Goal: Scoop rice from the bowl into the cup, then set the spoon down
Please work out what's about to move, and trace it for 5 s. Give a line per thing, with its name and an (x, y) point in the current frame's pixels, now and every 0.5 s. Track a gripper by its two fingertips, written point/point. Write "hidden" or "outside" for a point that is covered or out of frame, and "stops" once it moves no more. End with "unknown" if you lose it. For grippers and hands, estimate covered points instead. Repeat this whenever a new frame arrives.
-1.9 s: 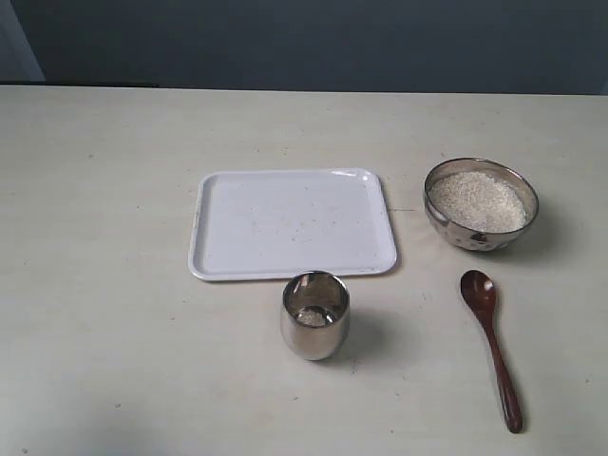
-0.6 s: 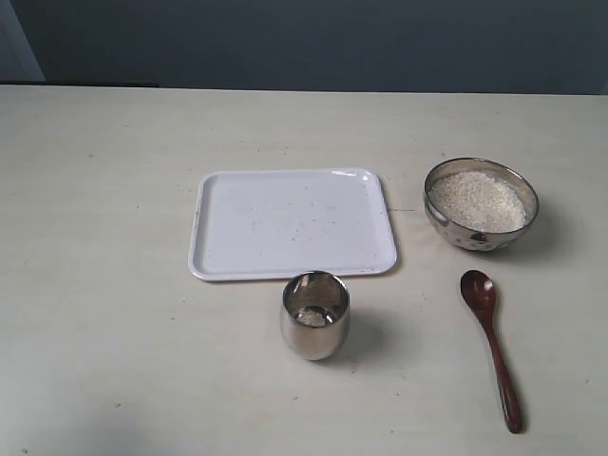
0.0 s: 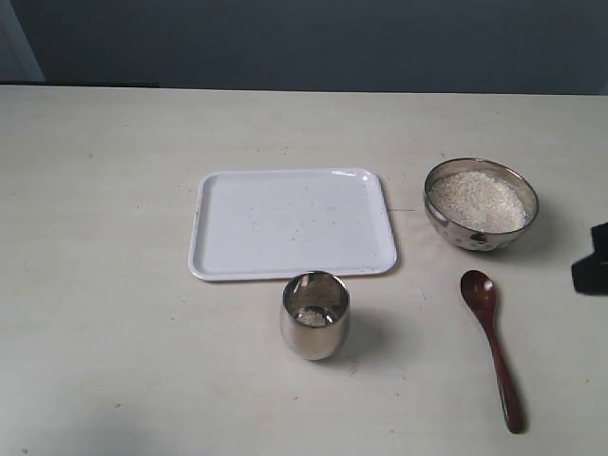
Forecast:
dark wooden spoon: (491, 342) (491, 342) (491, 342) (491, 342) (488, 341) (483, 341) (490, 310) (535, 181) hidden hidden hidden
robot's right gripper: (576, 282)/(576, 282) (551, 358)/(551, 358) (485, 350)/(490, 349) (494, 388)/(525, 381) (489, 388)/(518, 381) (493, 385)/(509, 380) (496, 360)/(512, 352) (596, 227)/(606, 210) (600, 197)/(601, 178) (581, 189)/(578, 172) (572, 189)/(568, 173)

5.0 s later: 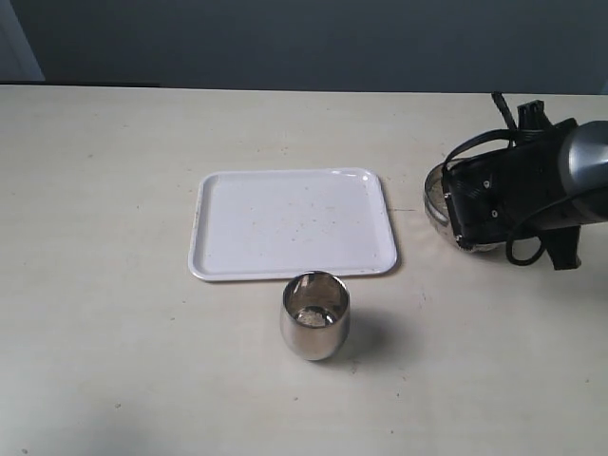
dark wooden spoon: hidden hidden hidden hidden hidden hidden hidden (514, 210) (507, 212) (501, 215) (495, 218)
steel bowl of rice: (481, 203) (481, 203) (481, 203) (481, 203) (481, 203) (481, 203) (481, 203) (481, 203) (476, 204) (471, 205) (466, 206)
robot's right gripper: (572, 189)/(568, 173) (555, 211)/(553, 195) (571, 240)/(575, 224) (553, 255)/(560, 240) (581, 186)/(585, 169) (569, 198)/(568, 182) (571, 199)/(570, 183) (556, 222)/(555, 206) (546, 238)/(548, 223) (546, 253)/(549, 238) (532, 249)/(536, 235)

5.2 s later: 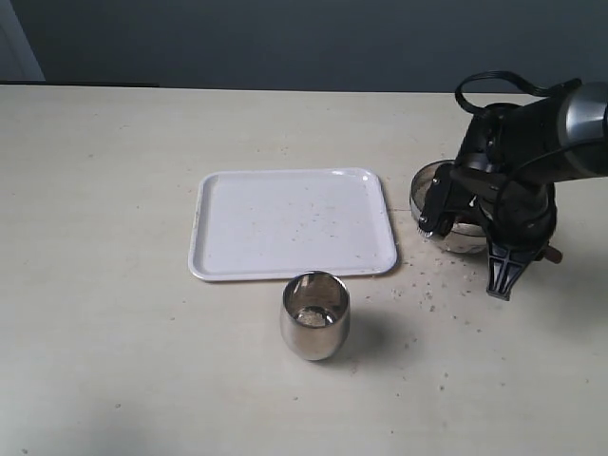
dark wooden spoon: (494, 219) (501, 224) (499, 209) (503, 208) (509, 210) (511, 220) (500, 221) (490, 241) (476, 259) (448, 268) (427, 278)
robot's right gripper: (529, 256)/(533, 241) (537, 267)/(542, 253) (529, 249)/(535, 237) (530, 254)/(536, 242) (536, 250)/(541, 237) (552, 259)/(558, 246) (533, 261)/(539, 248) (510, 274)/(518, 261) (516, 311)/(525, 298) (477, 313)/(485, 298) (460, 321)/(467, 305)

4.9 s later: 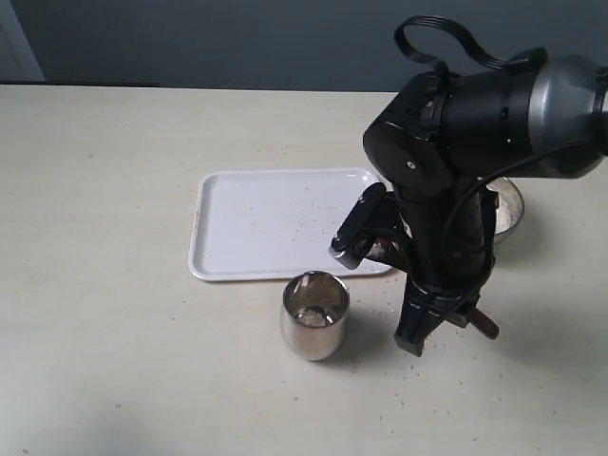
dark wooden spoon: (426, 278) (430, 275) (425, 279) (435, 286) (487, 277) (494, 240) (508, 239) (527, 232) (517, 226) (492, 237) (459, 265)
robot's right gripper: (458, 323)/(465, 307) (463, 321)/(471, 306) (457, 328)/(466, 313) (476, 353)/(485, 337) (527, 331)/(536, 317) (508, 304)/(519, 294) (540, 295)/(552, 285) (561, 283)/(572, 272) (556, 263)/(564, 249) (526, 271)/(532, 257) (499, 293)/(502, 277)

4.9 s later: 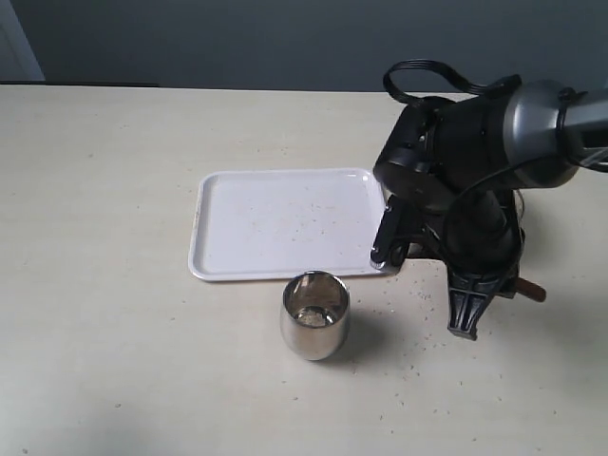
dark wooden spoon: (465, 263) (437, 272) (411, 282) (391, 291) (377, 289) (366, 281) (364, 279) hidden hidden hidden hidden
robot's right gripper: (505, 294)/(509, 277) (475, 291)/(478, 273) (457, 310)/(459, 292) (439, 313)/(441, 295) (423, 326)/(424, 307) (416, 286)/(417, 268) (415, 302)/(416, 283) (420, 299)/(421, 280) (409, 305)/(411, 286) (420, 311)/(422, 292) (416, 298)/(419, 281)

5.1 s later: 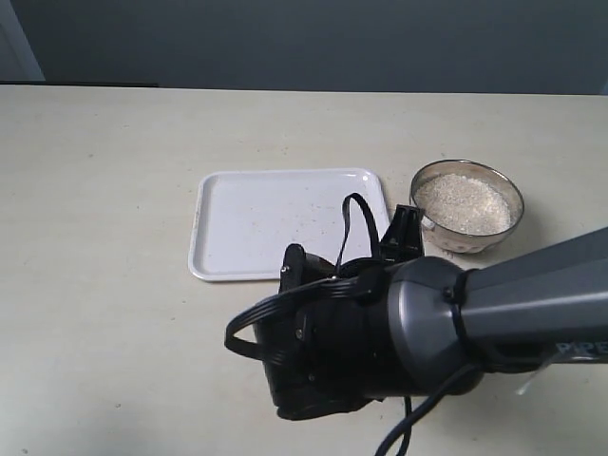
dark wooden spoon: hidden (359, 276) (359, 277) (357, 280) (357, 283) (358, 279) (358, 253) (346, 212) (324, 188) (316, 188) (307, 204)
robot's right gripper: (416, 296)/(419, 278) (410, 296)/(415, 278) (405, 293)/(410, 276) (405, 295)/(410, 279) (402, 295)/(408, 279) (402, 287)/(408, 271) (389, 262)/(394, 245) (378, 195)/(381, 179) (345, 198)/(346, 184) (337, 196)/(340, 182) (342, 202)/(346, 178)

